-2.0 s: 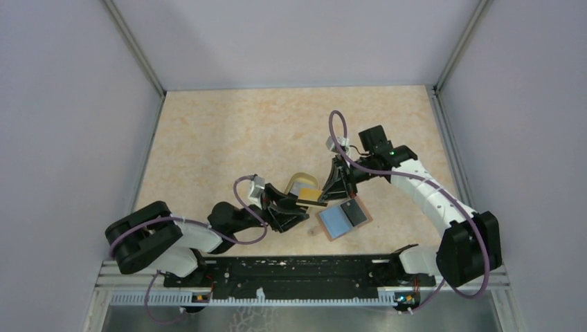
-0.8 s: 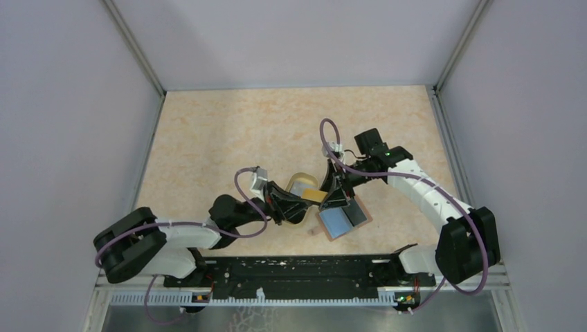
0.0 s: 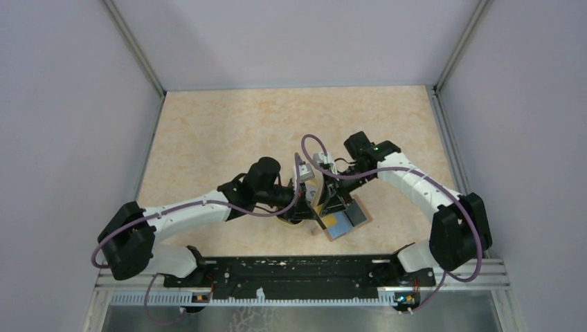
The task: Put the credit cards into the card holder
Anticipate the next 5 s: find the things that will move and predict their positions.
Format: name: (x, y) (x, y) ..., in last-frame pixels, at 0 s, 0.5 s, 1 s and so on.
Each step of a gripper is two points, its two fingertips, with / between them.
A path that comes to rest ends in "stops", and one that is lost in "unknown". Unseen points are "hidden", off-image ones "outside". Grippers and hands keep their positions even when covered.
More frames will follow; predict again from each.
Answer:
gold card with black stripe: (324, 218) (325, 214) (333, 197) (345, 176) (346, 175) (345, 178) stops
open brown card holder with blue sleeve: (344, 217) (344, 217) (344, 217) (344, 217) (344, 217) (344, 217) (344, 217) (344, 217) (345, 217) (343, 211) (341, 205)
oval tan tray with cards: (297, 198) (297, 198) (297, 198) (295, 198) (288, 195) (274, 190) hidden hidden (267, 189) stops
robot's left gripper: (317, 217)/(317, 217) (312, 211)/(314, 218) (289, 208)/(299, 217) (310, 200)/(322, 207) (302, 200)/(306, 202) (279, 190)/(284, 191) (284, 194)/(294, 197) (338, 234)/(344, 247) (343, 225)/(347, 237) (332, 216)/(336, 224) (324, 209)/(330, 218)
robot's right gripper: (319, 215)/(317, 209) (317, 212)/(317, 211) (334, 182)/(334, 182) (344, 168)/(344, 168) (344, 168)/(344, 168) (343, 169)/(343, 169) (342, 175)/(342, 174) (343, 175)/(343, 175) (345, 175)/(345, 175) stops

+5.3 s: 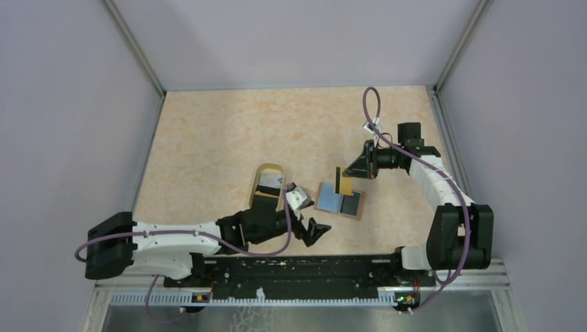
gold card with black stripe: (344, 181) (340, 184) (339, 186) (335, 188) (330, 191) (333, 195) (344, 188) (349, 186) (352, 187) (353, 191) (351, 195)
robot's left gripper: (315, 203)/(330, 225) (311, 196)/(321, 214) (323, 191)/(330, 203) (333, 196)/(333, 196) (327, 203)/(327, 203) (328, 202)/(329, 205) (310, 195)/(320, 199) (314, 187)/(327, 191) (321, 187)/(326, 187) (317, 191)/(321, 191) (306, 190)/(313, 192)
robot's right gripper: (343, 173)/(343, 173) (341, 174)/(341, 174) (337, 178)/(337, 178) (336, 180)/(336, 180) (335, 189)/(335, 184) (334, 192)/(334, 192) (348, 181)/(349, 181) (356, 179)/(356, 179) (355, 185)/(355, 185) stops

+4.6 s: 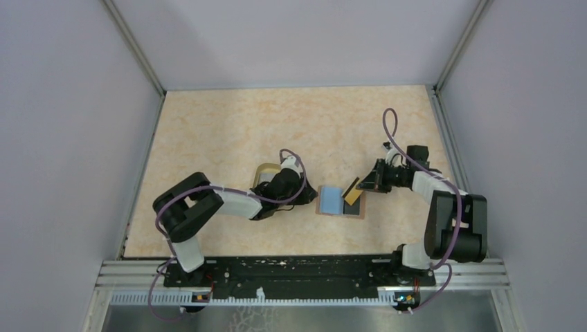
gold card with black stripe: (353, 192) (350, 196) (349, 198) (348, 198) (348, 196) (347, 196) (345, 198) (343, 201) stops
robot's left gripper: (312, 194)/(317, 194) (305, 197)/(311, 198) (305, 214)/(312, 215) (308, 212)/(317, 213) (313, 203)/(321, 204) (316, 200)/(322, 201) stops
robot's right gripper: (357, 187)/(357, 187) (354, 191)/(354, 191) (353, 195)/(353, 195) (349, 192)/(349, 192) (349, 192)/(350, 192) (351, 191)/(351, 191) (348, 193)/(348, 193) (347, 197)/(347, 197) (347, 199)/(347, 199) stops

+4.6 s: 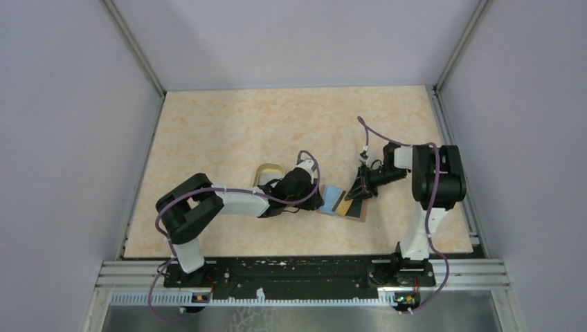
gold card with black stripe: (342, 204) (341, 204) (340, 204) (340, 204) hidden hidden hidden hidden hidden (329, 198) (328, 198)
robot's left gripper: (319, 202)/(323, 203) (319, 202)/(323, 203) (314, 200)/(322, 202) (346, 212)/(352, 215) (353, 208)/(357, 210) (350, 202)/(356, 204) (348, 200)/(354, 202) (342, 197)/(348, 199) (336, 195)/(342, 197) (325, 189)/(332, 192) (296, 196)/(316, 211)
robot's right gripper: (345, 199)/(346, 200) (343, 200)/(345, 201) (343, 200)/(344, 201) (343, 200)/(344, 201) (343, 200)/(344, 201) (341, 199)/(344, 201) (342, 196)/(345, 198) (345, 192)/(349, 194) (347, 184)/(351, 185) (350, 176)/(353, 175) (347, 183)/(350, 174)

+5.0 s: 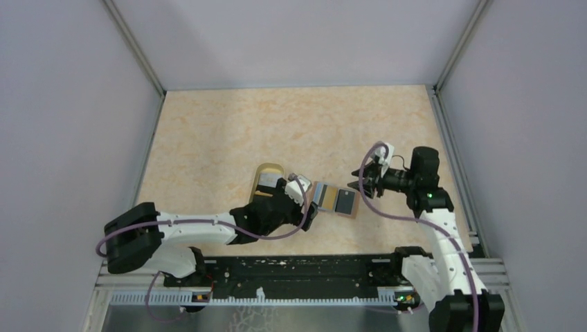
robot's left gripper: (296, 196)/(316, 211) (300, 201)/(319, 216) (310, 200)/(323, 206) (312, 199)/(322, 202) (313, 197)/(323, 201) (314, 198)/(325, 203) (317, 196)/(328, 200) stops
robot's right gripper: (347, 183)/(351, 174) (339, 183)/(339, 181) (338, 193)/(338, 193) (338, 201)/(338, 201) (335, 201)/(335, 201) stops

